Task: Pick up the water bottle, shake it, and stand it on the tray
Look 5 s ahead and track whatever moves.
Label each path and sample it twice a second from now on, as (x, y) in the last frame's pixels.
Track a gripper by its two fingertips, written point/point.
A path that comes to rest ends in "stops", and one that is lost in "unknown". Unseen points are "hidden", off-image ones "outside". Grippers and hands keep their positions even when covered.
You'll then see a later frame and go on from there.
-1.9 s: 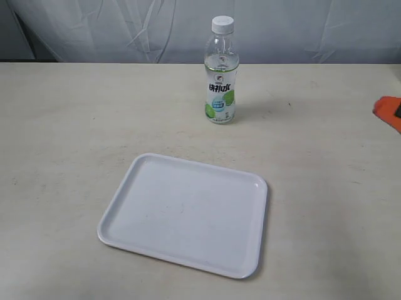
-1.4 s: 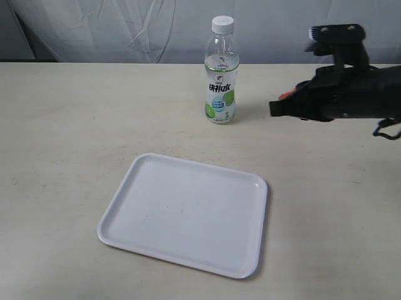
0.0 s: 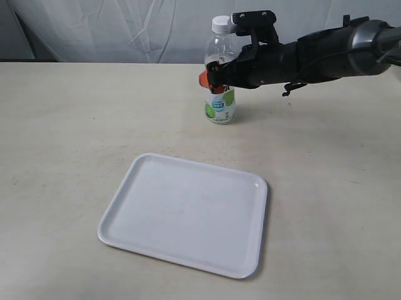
clear water bottle with white cap: (221, 73) (221, 73) (207, 76) (184, 99) (186, 104) (202, 116) (213, 138) (210, 117) (199, 39) (198, 24) (205, 51)
black gripper with orange fingertips: (213, 89)/(200, 78) (203, 89)/(193, 77) (199, 88)/(190, 79) (175, 130)/(161, 109) (175, 135)/(162, 110) (194, 144)/(178, 120) (208, 168)/(188, 145) (208, 144)/(186, 123) (202, 56)/(179, 37) (200, 41)/(178, 22) (202, 77)/(182, 54)

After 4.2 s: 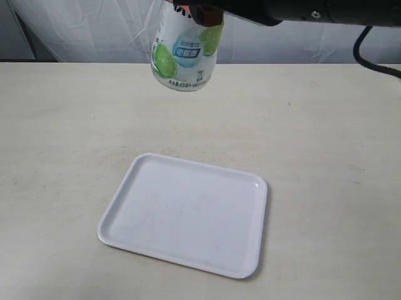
clear water bottle with white cap: (194, 7) (201, 35) (208, 62) (212, 87) (205, 98) (190, 99) (177, 126) (177, 142) (179, 153) (174, 156) (172, 157)
black gripper with orange fingertips: (199, 20)/(176, 2) (201, 56)/(180, 34) (203, 91)/(184, 66) (203, 122)/(185, 95) (195, 134)/(178, 108) (182, 144)/(160, 113) (167, 172)/(150, 142) (164, 186)/(152, 156) (164, 195)/(155, 164) (165, 203)/(152, 174) (171, 213)/(152, 182)

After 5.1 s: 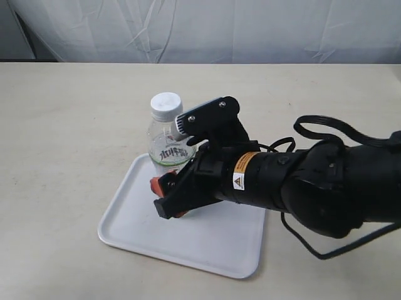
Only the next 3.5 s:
clear water bottle with white cap: (172, 157) (171, 162) (169, 166) stops
black gripper with orange fingertips: (173, 214)/(152, 183) (198, 240)/(193, 202) (218, 261)/(226, 216) outside outside outside outside outside

